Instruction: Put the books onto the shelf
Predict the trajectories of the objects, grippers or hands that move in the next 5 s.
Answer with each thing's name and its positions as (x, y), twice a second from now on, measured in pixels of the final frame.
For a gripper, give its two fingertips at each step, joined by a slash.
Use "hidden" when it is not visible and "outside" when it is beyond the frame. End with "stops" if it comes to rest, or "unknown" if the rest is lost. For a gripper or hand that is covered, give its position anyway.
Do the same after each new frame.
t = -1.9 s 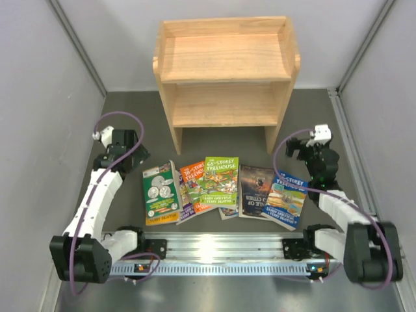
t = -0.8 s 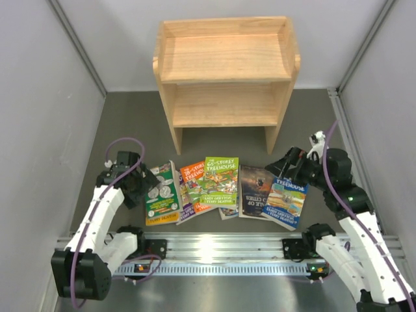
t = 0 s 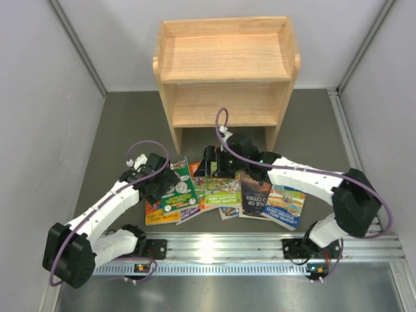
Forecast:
dark green book: (177, 185) (178, 186) (187, 181) (193, 168) (205, 127) (231, 72) (256, 46) (274, 40) (273, 48) stops
lime green Treehouse book: (222, 183) (222, 183) (229, 180) stops
orange Treehouse book: (209, 185) (210, 184) (218, 182) (221, 181) stops
black Two Cities book: (257, 192) (257, 192) (263, 192) stops
dark blue Treehouse book: (285, 200) (285, 200) (291, 200) stops
robot's left gripper: (160, 198)/(177, 184) (161, 199)/(177, 185) (175, 184)/(176, 183) (175, 171)/(178, 168) (185, 126)/(188, 124) (208, 68)/(211, 65) (233, 51)/(235, 48) (250, 50)/(255, 41) (247, 49)/(262, 32) (215, 67)/(240, 56) (193, 179)/(216, 177)
robot's right gripper: (194, 176)/(211, 176) (182, 181)/(199, 183) (182, 177)/(198, 179) (196, 179)/(212, 181) (235, 155)/(239, 155) (274, 161)/(272, 152) (273, 167)/(273, 161) (270, 171)/(273, 167) (267, 173)/(271, 171) (263, 172)/(269, 172) (246, 178)/(264, 187)

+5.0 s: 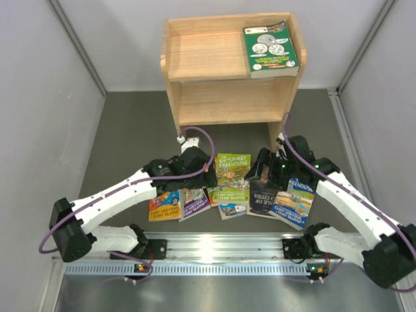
lime green Treehouse book: (232, 179) (232, 179) (224, 176) (218, 178) (212, 185) (212, 191) (221, 192) (237, 162) (263, 99) (285, 38) (279, 34)
yellow Treehouse book: (166, 194) (166, 194) (166, 194) (162, 194) (158, 195) (156, 196) stops
purple Treehouse book: (187, 193) (187, 193) (187, 193) (184, 194) (180, 197) stops
robot's left gripper: (192, 182)/(215, 180) (209, 187)/(230, 185) (211, 190)/(232, 187) (208, 193)/(228, 187) (196, 206)/(214, 199) (198, 201)/(203, 199) (205, 201)/(213, 198) (228, 166)/(233, 164) (247, 111)/(252, 110) (255, 28)/(259, 24) (257, 40)/(261, 35)
robot's right gripper: (246, 178)/(264, 186) (243, 181)/(256, 187) (238, 177)/(239, 178) (232, 174)/(233, 175) (221, 186)/(221, 187) (225, 196)/(226, 196) (232, 198)/(233, 199) (231, 186)/(244, 191) (308, 160)/(314, 162) (306, 175)/(317, 182) (314, 178)/(325, 185)

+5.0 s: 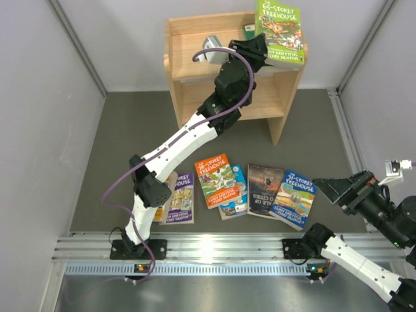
dark green book: (271, 45) (271, 45) hidden hidden hidden hidden hidden hidden hidden (269, 30) (268, 27)
lime green Treehouse book: (280, 34) (276, 44) (273, 48) (273, 48) (273, 48) (273, 48) (273, 48) (275, 46) (273, 39) (267, 28) (264, 18)
wooden shelf: (235, 75) (235, 75) (235, 75) (235, 75) (235, 75) (235, 75) (235, 75) (236, 74) (235, 70) (233, 65) (231, 60)
robot's left gripper: (257, 39)/(261, 34) (248, 42)/(266, 26) (233, 52)/(263, 46) (230, 50)/(260, 46) (199, 70)/(227, 72) (233, 89)/(260, 94) (241, 71)/(269, 76) (253, 72)/(279, 78) (259, 64)/(285, 66) (250, 68)/(272, 57) (254, 62)/(271, 49)
robot's right gripper: (313, 178)/(324, 185) (328, 184)/(336, 192) (327, 185)/(335, 194) (316, 186)/(326, 195) (314, 187)/(325, 196) (311, 189)/(322, 197) (313, 189)/(323, 197) (317, 189)/(326, 198) (321, 189)/(330, 198) (325, 187)/(332, 197) (322, 186)/(330, 195)

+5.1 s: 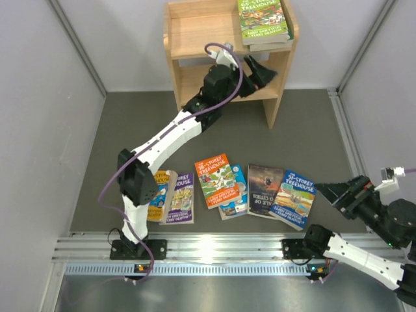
orange Treehouse book: (217, 181) (217, 181) (217, 181) (216, 180) (215, 172) (217, 130) (221, 117) (225, 113) (219, 111) (214, 105) (245, 40)
robot's left gripper: (258, 81)/(275, 71) (193, 142)/(214, 136) (185, 199)/(203, 190) (205, 195)/(219, 183) (209, 186)/(213, 183) (214, 143)/(218, 140) (217, 120)/(221, 116) (229, 121)/(233, 117) (223, 119)/(225, 115) (216, 117)/(218, 112) (173, 134)/(184, 120)
robot's right gripper: (315, 184)/(326, 193) (242, 182)/(264, 183) (223, 175)/(243, 179) (224, 186)/(234, 188) (225, 187)/(226, 187) (216, 149)/(231, 153) (245, 132)/(253, 144) (231, 133)/(233, 151) (232, 126)/(234, 136) (229, 121)/(231, 125) (259, 50)/(260, 55)

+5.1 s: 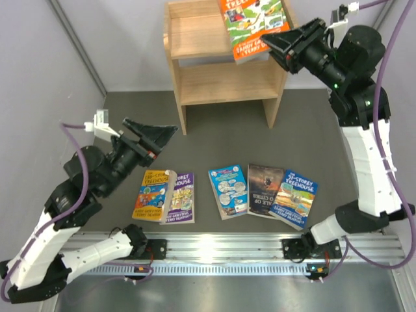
dark green book: hidden hidden (267, 26) (267, 26) (267, 26) (267, 26) (267, 26) (262, 33) (255, 48) (249, 66) (247, 73)
lime green Treehouse book: hidden hidden (263, 16) (263, 16) (263, 16) (263, 16) (263, 16) (258, 23) (252, 39) (246, 57) (244, 70)
orange Treehouse book: (254, 21) (259, 15) (264, 9) (265, 10) (265, 10) (265, 10) (265, 10) (262, 18) (255, 35) (250, 53) (250, 68)
wooden shelf: (230, 59) (230, 59) (230, 59) (230, 59) (230, 59) (230, 59) (230, 58) (224, 64) (216, 77) (208, 94) (207, 97)
robot's left gripper: (168, 139)/(178, 126) (156, 153)/(164, 141) (155, 155)/(164, 142) (157, 156)/(167, 142) (165, 122)/(192, 117) (152, 91)/(177, 89) (162, 74)/(184, 71) (169, 71)/(173, 70) (158, 87)/(162, 87) (146, 109)/(150, 108) (137, 138)/(160, 130)
robot's right gripper: (262, 37)/(263, 41) (262, 23)/(263, 28) (278, 6)/(278, 33) (288, 42)/(294, 66) (281, 116)/(294, 131) (271, 141)/(285, 154) (265, 135)/(280, 148) (267, 135)/(282, 147) (265, 135)/(280, 147) (265, 136)/(280, 148) (259, 151)/(274, 159)

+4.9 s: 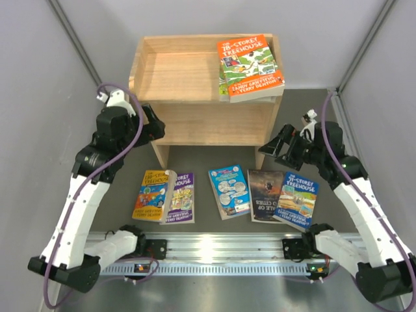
yellow Treehouse book: (155, 196) (155, 196) (155, 196) (155, 196) (155, 196) (159, 194) (165, 196) (182, 185) (198, 152) (192, 140) (187, 136)
robot's left gripper: (139, 132)/(162, 125) (139, 182)/(159, 168) (142, 205)/(157, 187) (125, 198)/(136, 178) (131, 200)/(139, 180) (146, 194)/(157, 177) (147, 201)/(157, 183) (137, 181)/(149, 163) (141, 179)/(154, 163) (151, 176)/(160, 160) (160, 162)/(167, 145)
robot's right gripper: (259, 150)/(275, 159) (236, 173)/(250, 174) (187, 193)/(204, 193) (172, 194)/(188, 198) (167, 195)/(185, 198) (158, 193)/(175, 198) (173, 199)/(174, 200) (191, 190)/(194, 190) (208, 156)/(211, 157) (199, 141)/(201, 143) (192, 138)/(194, 140)

